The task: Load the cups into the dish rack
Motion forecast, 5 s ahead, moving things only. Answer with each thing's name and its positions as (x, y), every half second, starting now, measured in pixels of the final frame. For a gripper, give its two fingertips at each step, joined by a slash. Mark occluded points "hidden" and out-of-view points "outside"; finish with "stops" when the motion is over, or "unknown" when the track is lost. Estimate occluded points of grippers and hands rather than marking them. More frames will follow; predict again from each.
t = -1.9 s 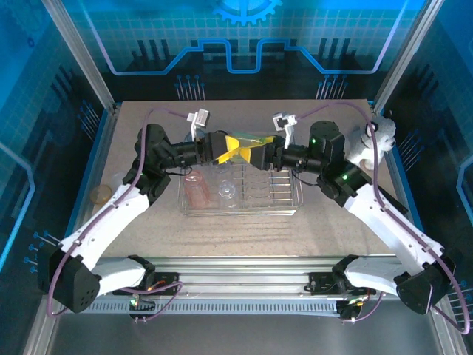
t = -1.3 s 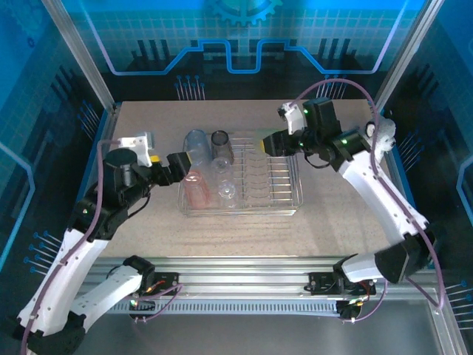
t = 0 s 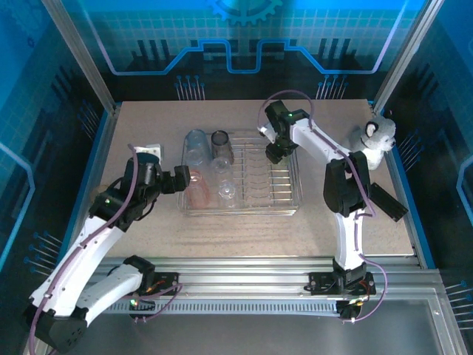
frosted clear plastic cup: (123, 183) (123, 183) (123, 183) (123, 183) (123, 183) (123, 183) (122, 176) (128, 148) (170, 147) (212, 146) (231, 145)
robot's left gripper: (154, 172)/(183, 170) (151, 178)/(180, 173) (145, 184)/(174, 177) (127, 181)/(155, 172) (126, 173)/(148, 168) (120, 175)/(135, 171) (133, 178)/(133, 177) (141, 140)/(143, 139) (197, 137)/(198, 137) (224, 141)/(224, 141) (233, 141)/(233, 141)
robot's right gripper: (276, 158)/(286, 149) (274, 159)/(286, 146) (274, 158)/(287, 143) (277, 143)/(295, 130) (314, 151)/(335, 145) (314, 149)/(333, 145) (316, 148)/(337, 144) (320, 152)/(347, 148) (301, 154)/(316, 150) (245, 158)/(256, 149) (236, 149)/(242, 140)

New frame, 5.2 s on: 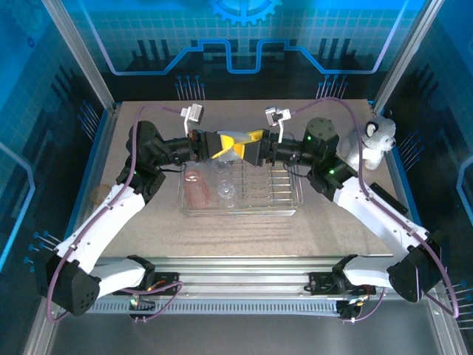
frosted clear plastic cup: (233, 145) (234, 146) (264, 151) (280, 163) (281, 165) (281, 167) stops
robot's left gripper: (234, 141)/(234, 141) (233, 142)/(234, 137) (177, 150)/(202, 148) (140, 174)/(171, 170) (131, 179)/(160, 172) (132, 183)/(160, 174) (132, 195)/(159, 183) (114, 192)/(143, 182) (103, 195)/(124, 187) (101, 193)/(117, 187) (112, 198)/(114, 197)
robot's right gripper: (236, 147)/(240, 140) (239, 148)/(245, 143) (264, 149)/(276, 142) (273, 164)/(286, 157) (277, 168)/(289, 161) (276, 170)/(287, 162) (273, 170)/(287, 159) (272, 154)/(289, 143) (292, 152)/(313, 144) (293, 157)/(313, 149) (294, 160)/(314, 153)

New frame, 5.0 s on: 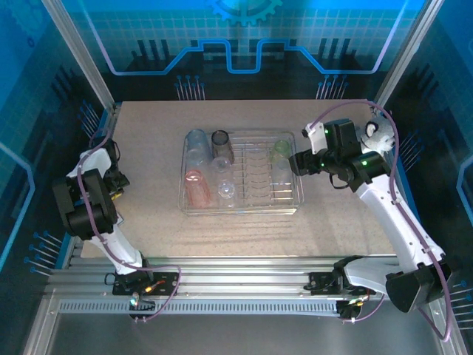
amber translucent cup: (104, 197) (114, 173) (199, 150) (215, 149) (232, 148) (251, 151) (273, 159) (285, 171) (288, 183) (286, 186) (285, 189)
robot's left gripper: (112, 198)/(114, 197) (124, 168)/(126, 167) (197, 145)/(198, 144) (244, 150)/(244, 150) (246, 148)/(245, 148) (244, 147)/(243, 147) (198, 152)/(215, 152) (156, 171)/(184, 171) (151, 174)/(180, 173) (150, 175)/(179, 174) (150, 177)/(179, 176)
robot's right gripper: (294, 160)/(314, 153) (296, 163)/(316, 154) (292, 161)/(311, 154) (263, 154)/(273, 147) (247, 152)/(254, 145) (247, 147)/(251, 144) (274, 151)/(286, 148) (284, 174)/(298, 170) (282, 183)/(296, 177) (278, 189)/(290, 182) (276, 190)/(291, 181)

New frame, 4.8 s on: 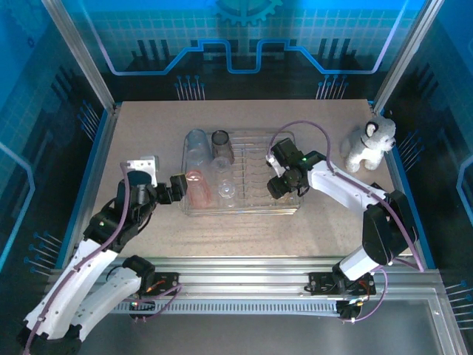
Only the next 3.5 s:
robot's left gripper: (151, 177)/(180, 176) (150, 177)/(179, 176) (140, 166)/(171, 163) (120, 176)/(146, 163) (135, 178)/(159, 168) (144, 167)/(168, 161) (147, 167)/(171, 163) (143, 166)/(167, 161)
robot's right gripper: (276, 190)/(291, 181) (274, 191)/(291, 180) (288, 170)/(314, 160) (325, 176)/(350, 182) (321, 166)/(346, 169) (307, 162)/(331, 160) (304, 167)/(328, 162) (304, 166)/(328, 162)

